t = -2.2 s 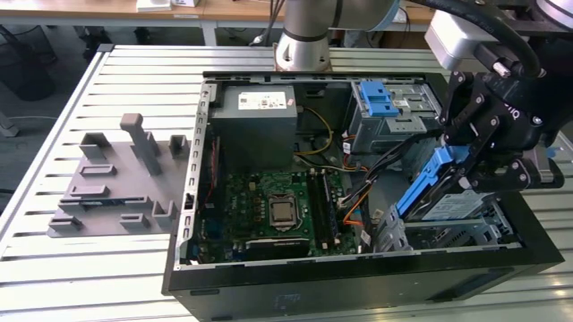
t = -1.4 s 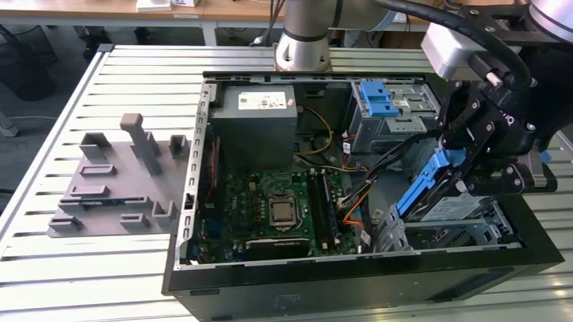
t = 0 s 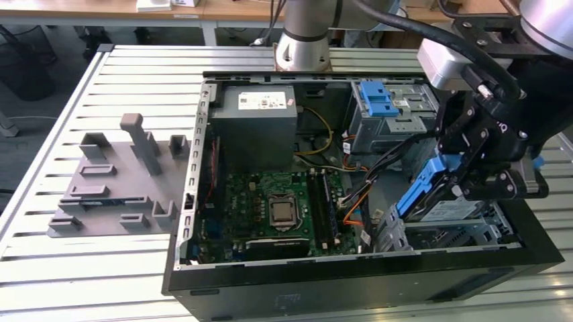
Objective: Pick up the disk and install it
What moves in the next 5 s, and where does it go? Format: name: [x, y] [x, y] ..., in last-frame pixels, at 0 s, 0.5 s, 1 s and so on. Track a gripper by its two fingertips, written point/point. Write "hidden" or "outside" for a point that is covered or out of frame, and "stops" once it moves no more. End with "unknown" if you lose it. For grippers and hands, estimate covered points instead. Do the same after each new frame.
hard disk in blue caddy: [455, 196] [453, 197] [452, 199] [451, 200] [450, 201] [449, 202] [448, 204] [447, 205] stops
gripper: [436, 174]/[444, 195] [435, 176]/[443, 196] [434, 177]/[442, 198] [432, 179]/[441, 199] [431, 180]/[440, 201] [430, 182]/[438, 202] [429, 183]/[437, 204] [428, 185]/[436, 205] stops

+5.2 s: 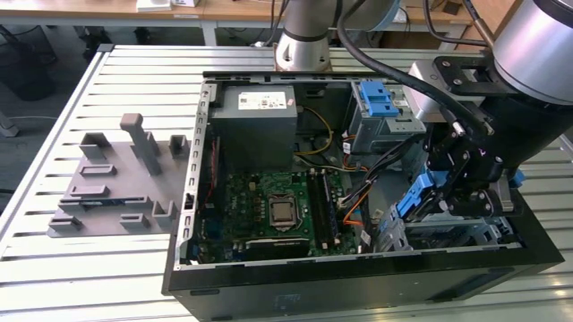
hard disk in blue caddy: [444, 207] [440, 212] [432, 223] stops
gripper: [426, 188]/[433, 208] [426, 188]/[433, 208] [425, 185]/[435, 211] [425, 188]/[434, 209] [428, 195]/[430, 202] [429, 198]/[429, 199] [429, 198]/[429, 199] [429, 198]/[429, 199] [430, 198]/[430, 199] [437, 198]/[437, 199] [449, 198]/[450, 198]

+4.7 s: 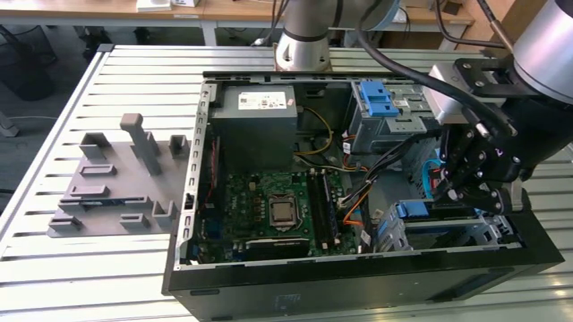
gripper: [441, 198]/[442, 198] [453, 197]/[453, 198] [456, 196]/[456, 196] [460, 190]/[460, 191] [467, 187]/[467, 188] [472, 184]/[472, 184] [471, 176]/[471, 177] [468, 172]/[469, 172] stops

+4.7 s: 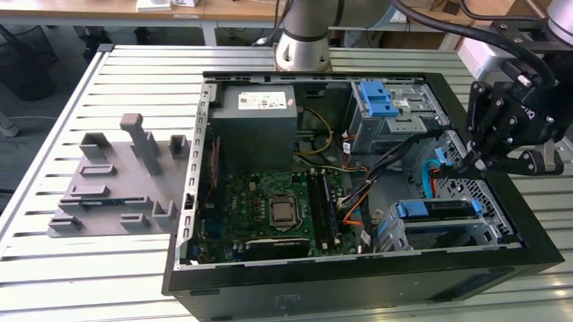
gripper: [468, 171]/[468, 171] [465, 168]/[467, 171] [462, 163]/[469, 176] [458, 159]/[466, 176] [456, 160]/[464, 177] [456, 164]/[464, 181] [459, 174]/[462, 179] [459, 176]/[462, 180] [459, 176]/[461, 180] [460, 179]/[462, 183] [461, 185]/[463, 189]

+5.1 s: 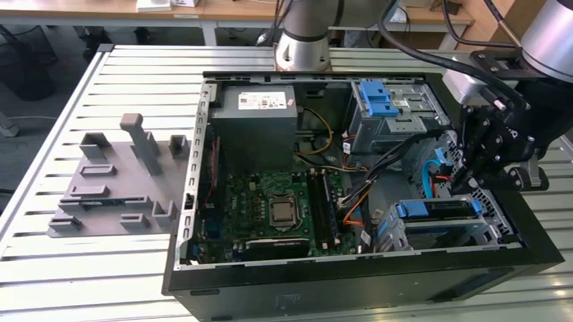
gripper: [461, 186]/[463, 190] [461, 186]/[463, 190] [458, 188]/[460, 192] [457, 192]/[460, 197] [457, 193]/[459, 197] stops

